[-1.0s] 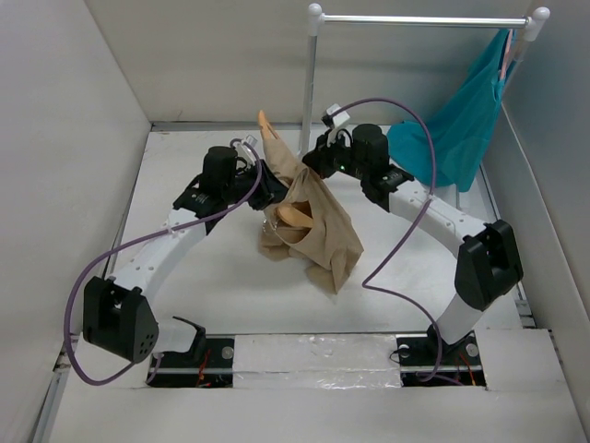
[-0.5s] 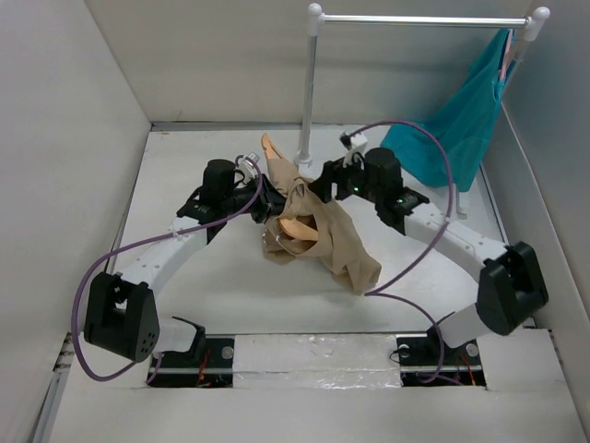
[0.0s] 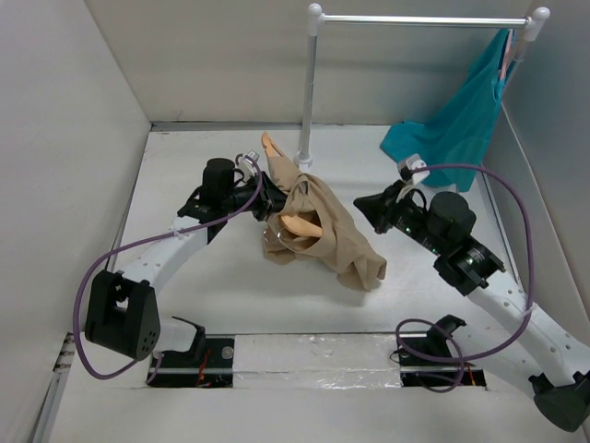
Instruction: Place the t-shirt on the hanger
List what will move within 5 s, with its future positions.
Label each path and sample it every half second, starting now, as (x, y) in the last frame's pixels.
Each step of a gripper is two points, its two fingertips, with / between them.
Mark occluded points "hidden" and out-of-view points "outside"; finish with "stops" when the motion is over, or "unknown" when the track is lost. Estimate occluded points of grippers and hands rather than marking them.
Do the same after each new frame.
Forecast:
tan t-shirt: (321, 226) (319, 226) (318, 225) (316, 225) (315, 224) (314, 224) (328, 237) (335, 234) (335, 201) (358, 190) (408, 161)
wooden hanger: (285, 192) (285, 191) (284, 190) (285, 190) (285, 189) (290, 186) (313, 196) (328, 187) (351, 144) (392, 120) (457, 76)
robot's left gripper: (298, 209)/(300, 205) (297, 208)/(300, 204) (297, 207)/(300, 203) (297, 207)/(300, 203) (298, 207)/(300, 203) (298, 202)/(301, 197) (274, 169)/(290, 159) (251, 190)/(265, 188) (277, 153)/(290, 154) (269, 167)/(283, 171) (251, 196)/(270, 203)
robot's right gripper: (353, 201)/(353, 201) (321, 248)/(330, 240) (320, 244)/(338, 230) (322, 252)/(342, 236) (326, 244)/(345, 229) (328, 234)/(333, 229) (340, 230)/(343, 227) (355, 226)/(357, 224) (377, 182)/(381, 180) (402, 162)/(406, 162) (452, 120)/(456, 121)

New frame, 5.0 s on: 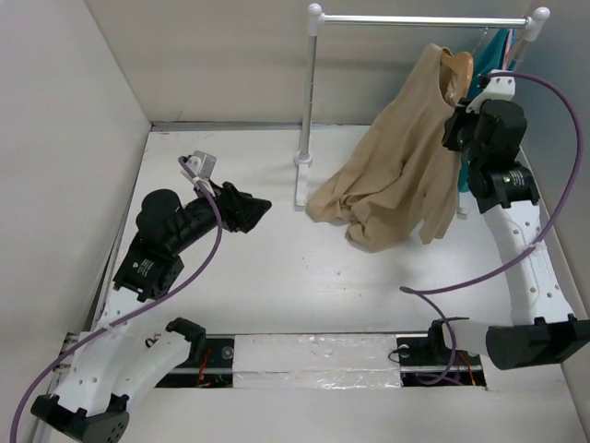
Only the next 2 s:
tan t-shirt: (407, 162) (422, 146) (420, 147) (418, 148) (424, 152)
wooden hanger: (456, 78) (466, 54) (465, 59) (465, 65) (468, 66)
robot's right gripper: (450, 121)/(454, 121) (457, 97)/(462, 98) (450, 96)/(454, 97) (455, 104)/(461, 105) (470, 81)/(508, 89)

